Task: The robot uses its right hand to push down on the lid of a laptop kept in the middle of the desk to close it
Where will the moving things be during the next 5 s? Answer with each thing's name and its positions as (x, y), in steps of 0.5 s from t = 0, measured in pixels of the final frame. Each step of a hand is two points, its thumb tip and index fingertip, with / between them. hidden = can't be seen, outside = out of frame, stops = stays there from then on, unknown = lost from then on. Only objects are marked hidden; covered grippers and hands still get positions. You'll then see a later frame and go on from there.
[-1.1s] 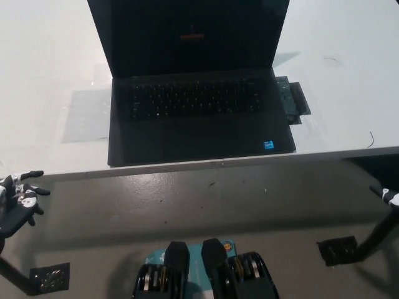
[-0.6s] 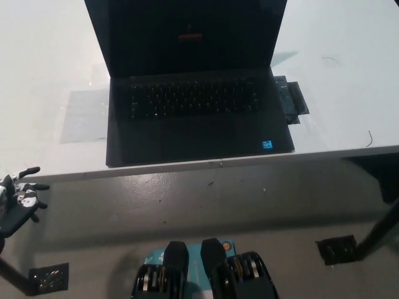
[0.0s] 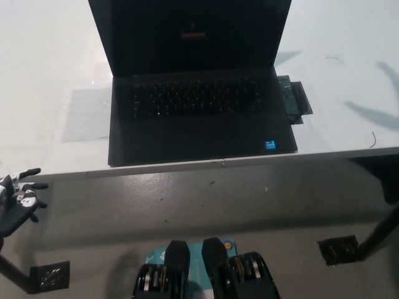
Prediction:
gray Dell laptop: (195, 80) (195, 80) (195, 80) (195, 80) (195, 80) (195, 80) (195, 83) (197, 105) (198, 114) stops
left robot hand: (30, 191)/(41, 170) (32, 190)/(42, 167) (38, 189)/(48, 167) (41, 189)/(53, 166) (43, 188)/(55, 165) (45, 179)/(55, 154) (45, 173)/(56, 148) (43, 172)/(55, 147) (42, 166)/(54, 142) (40, 158)/(54, 134) (39, 156)/(54, 133)
right robot hand: outside outside (210, 25)/(224, 0) (207, 29)/(213, 0) (221, 35)/(219, 0) (233, 41)/(228, 0) (226, 65)/(228, 0) (230, 98)/(250, 18) (239, 124)/(271, 58) (247, 155)/(282, 110) (256, 160)/(294, 122)

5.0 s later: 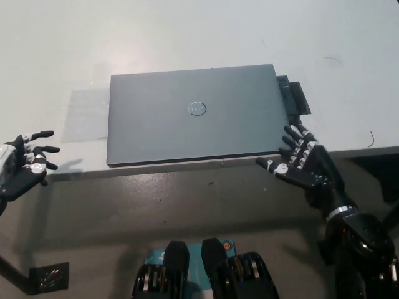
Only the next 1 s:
left robot hand: (39, 156)/(54, 133) (36, 161)/(51, 140) (34, 164)/(47, 141)
right robot hand: (256, 160)/(294, 122) (307, 116)/(353, 50) (370, 168)/(398, 128)

